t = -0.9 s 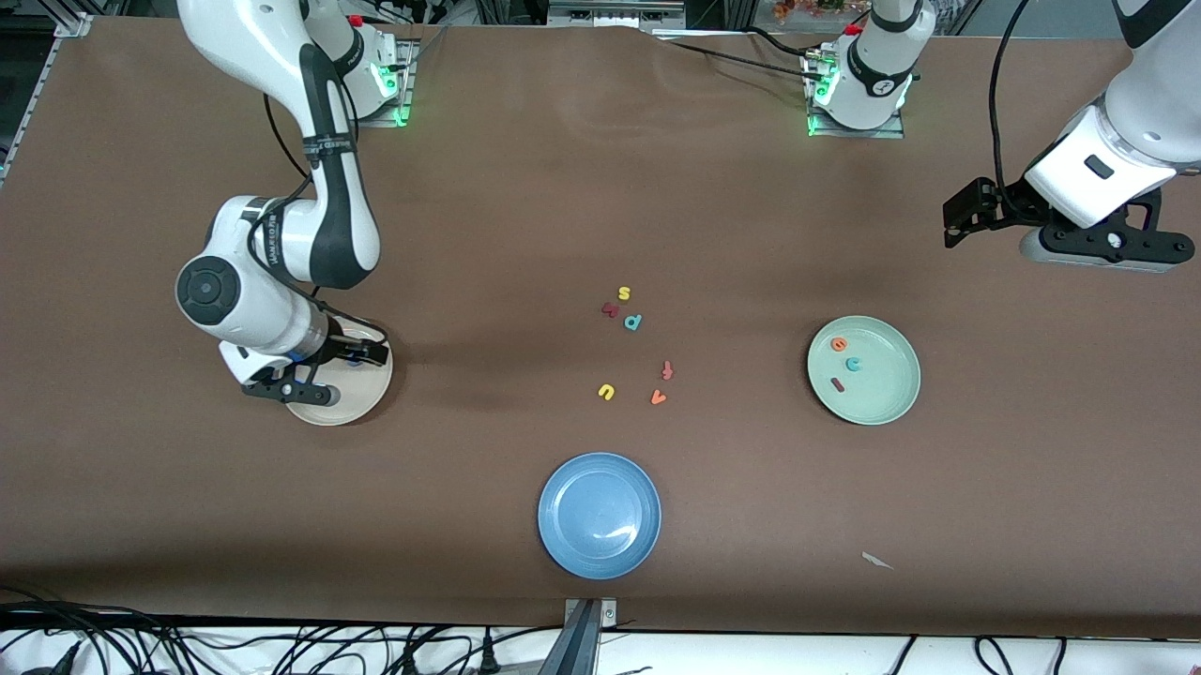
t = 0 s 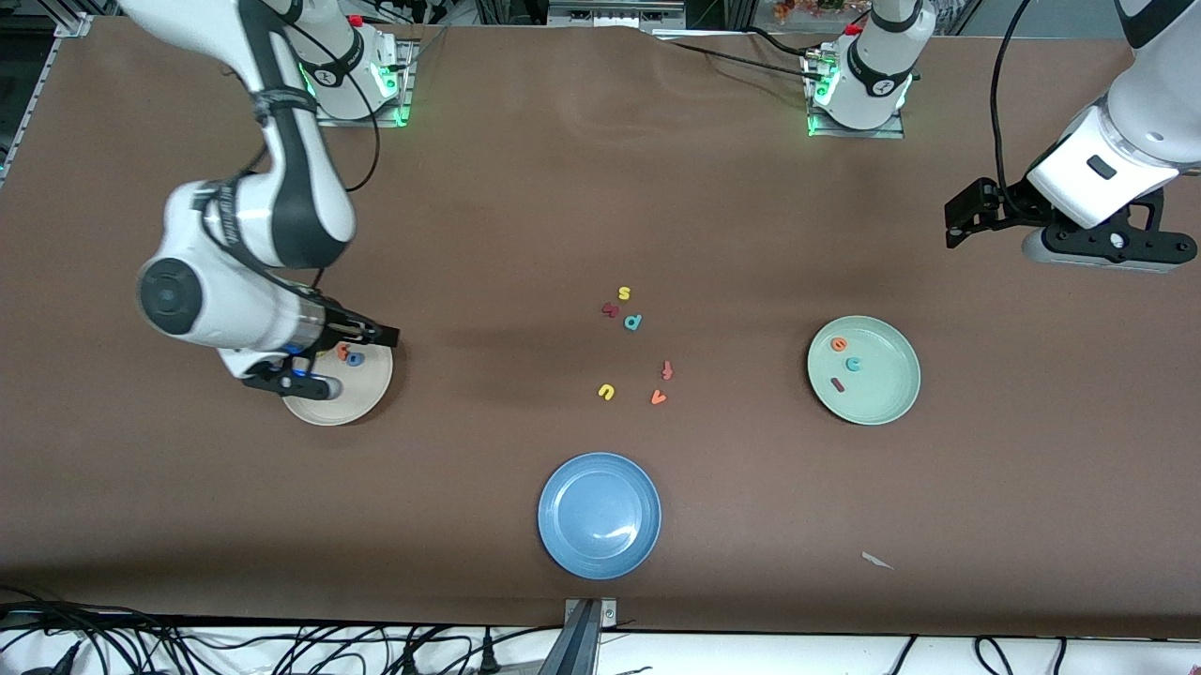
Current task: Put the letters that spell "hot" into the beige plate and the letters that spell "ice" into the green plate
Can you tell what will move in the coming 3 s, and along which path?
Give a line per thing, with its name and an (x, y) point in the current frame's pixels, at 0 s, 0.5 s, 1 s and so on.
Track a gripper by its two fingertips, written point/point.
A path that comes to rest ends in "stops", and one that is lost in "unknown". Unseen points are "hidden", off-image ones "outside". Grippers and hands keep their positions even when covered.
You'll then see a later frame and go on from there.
robot's right gripper: (342, 329)/(393, 338) (276, 318)/(329, 329) (207, 278)/(268, 287) (158, 250)/(224, 256) (145, 252)/(213, 253) stops

